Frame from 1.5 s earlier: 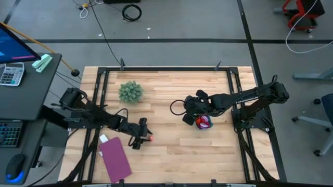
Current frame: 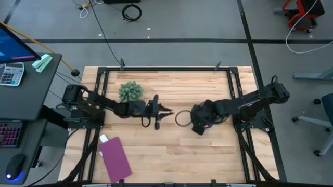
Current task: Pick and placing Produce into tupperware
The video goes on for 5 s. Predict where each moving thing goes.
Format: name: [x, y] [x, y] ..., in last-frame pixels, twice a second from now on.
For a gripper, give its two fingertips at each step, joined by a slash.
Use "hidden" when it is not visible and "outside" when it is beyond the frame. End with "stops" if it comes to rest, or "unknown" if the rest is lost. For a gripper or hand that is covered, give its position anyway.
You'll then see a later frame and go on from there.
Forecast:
small pink-red radish: [172, 112] [181, 114] [190, 115] [200, 116] stops
robot's left gripper: [172, 112]/[172, 114] [185, 105]/[186, 107] [201, 111]/[202, 113] [201, 112]/[201, 116] [185, 105]/[185, 110] [149, 93]/[149, 98] [130, 91]/[130, 96] stops
robot's right gripper: [196, 121]/[198, 116] [201, 124]/[203, 119] [205, 116]/[208, 110] [205, 116]/[207, 110] [205, 119]/[207, 114] [201, 111]/[204, 107] [197, 112]/[198, 107] [201, 109]/[201, 104] [205, 103]/[205, 98] [209, 98]/[209, 93] [213, 98]/[213, 93]

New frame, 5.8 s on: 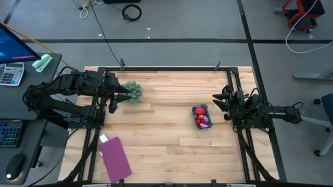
robot's left gripper: [131, 92]/[131, 97] [132, 91]/[132, 96] [114, 87]/[115, 92] [114, 91]/[115, 95] [130, 96]/[130, 100] [130, 94]/[131, 98] [132, 101]/[133, 105] [132, 103]/[133, 107] [132, 103]/[133, 107] [131, 101]/[132, 105] [130, 100]/[131, 104]

